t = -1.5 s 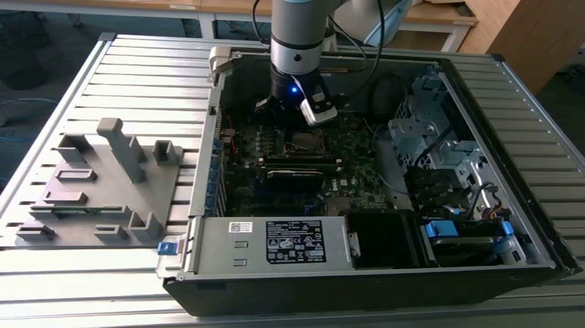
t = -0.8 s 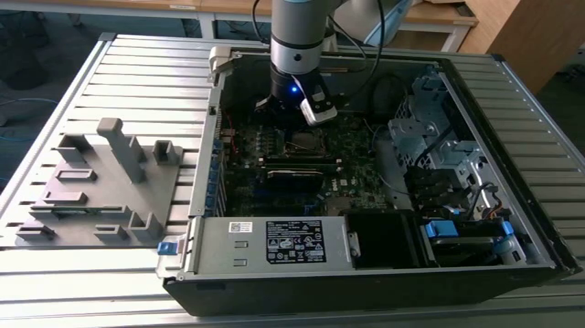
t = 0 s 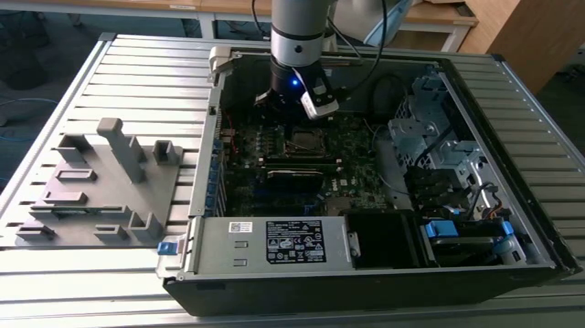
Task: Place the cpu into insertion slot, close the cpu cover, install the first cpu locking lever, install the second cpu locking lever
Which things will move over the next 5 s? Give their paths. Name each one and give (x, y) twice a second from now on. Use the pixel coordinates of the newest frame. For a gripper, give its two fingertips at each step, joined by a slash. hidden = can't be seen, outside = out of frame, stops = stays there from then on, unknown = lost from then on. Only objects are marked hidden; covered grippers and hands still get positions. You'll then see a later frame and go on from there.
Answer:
gripper: (290, 138)/(290, 138) (290, 137)/(290, 137) (290, 137)/(290, 137) (291, 137)/(291, 137) (293, 137)/(293, 137) (296, 137)/(296, 137) (300, 136)/(299, 136) (304, 136)/(304, 136) (307, 135)/(307, 135) stops

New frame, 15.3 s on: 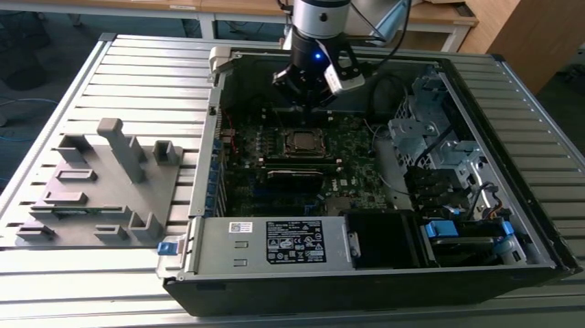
gripper: (307, 121)/(307, 121) (305, 121)/(305, 121) (305, 121)/(305, 121) (305, 120)/(305, 120) (305, 120)/(305, 120) (304, 120)/(304, 120) (304, 120)/(304, 120) (305, 118)/(305, 118) (305, 118)/(305, 118) (302, 118)/(302, 118) (296, 118)/(296, 118)

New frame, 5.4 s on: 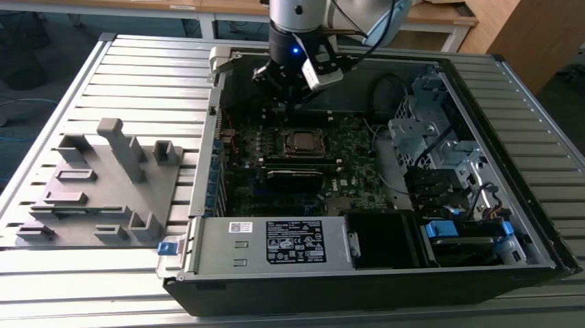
gripper: (291, 118)/(291, 118) (287, 118)/(287, 118) (287, 118)/(287, 118) (287, 118)/(287, 118) (285, 118)/(285, 118) (281, 119)/(280, 119) (276, 119)/(276, 119) (274, 119)/(274, 119) stops

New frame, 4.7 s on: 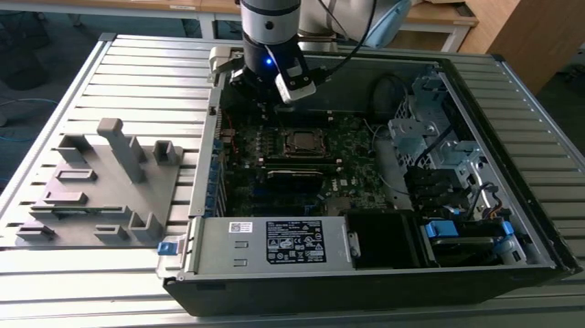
metal cpu locking lever: (278, 118) (278, 118) (278, 118) (278, 118) (278, 118) (278, 118) (279, 118) (282, 118) (288, 119) (293, 120) (299, 120)
gripper: (272, 117)/(272, 117) (271, 116)/(271, 116) (270, 112)/(270, 112) (268, 112)/(268, 112) (268, 110)/(268, 110) (268, 110)/(268, 110) (270, 110)/(270, 110) (277, 110)/(277, 110) (288, 110)/(288, 110) (297, 110)/(297, 110) (297, 110)/(297, 110)

